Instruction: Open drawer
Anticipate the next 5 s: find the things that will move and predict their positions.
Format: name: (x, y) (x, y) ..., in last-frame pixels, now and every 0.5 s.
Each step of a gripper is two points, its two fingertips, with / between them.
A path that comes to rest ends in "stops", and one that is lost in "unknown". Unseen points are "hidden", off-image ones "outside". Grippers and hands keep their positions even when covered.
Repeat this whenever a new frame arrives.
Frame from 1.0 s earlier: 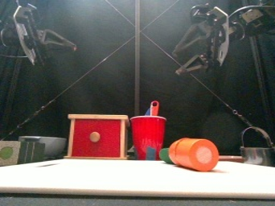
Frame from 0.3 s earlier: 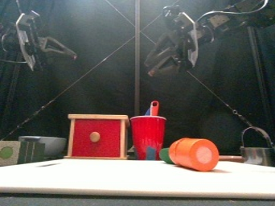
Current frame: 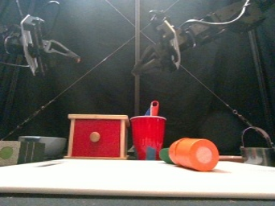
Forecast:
robot's left gripper: (76, 57)/(76, 57) (79, 72)/(79, 72) (84, 98)/(84, 98) (97, 117)/(97, 117) (88, 131)/(98, 117) (83, 143)/(100, 123) (90, 143)/(105, 125) (92, 141)/(104, 128) (92, 142)/(105, 128) (86, 145)/(101, 128) (89, 144)/(104, 125)
robot's right gripper: (137, 66)/(138, 68) (113, 95)/(114, 95) (100, 111)/(101, 111) (99, 116)/(100, 116) (100, 119)/(101, 119) stops

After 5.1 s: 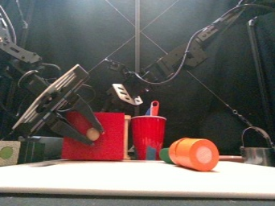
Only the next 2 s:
robot's left gripper: (88, 145)/(104, 127) (85, 152)/(102, 134) (84, 152)/(105, 129) (81, 143)/(102, 117) (66, 92)/(77, 63)

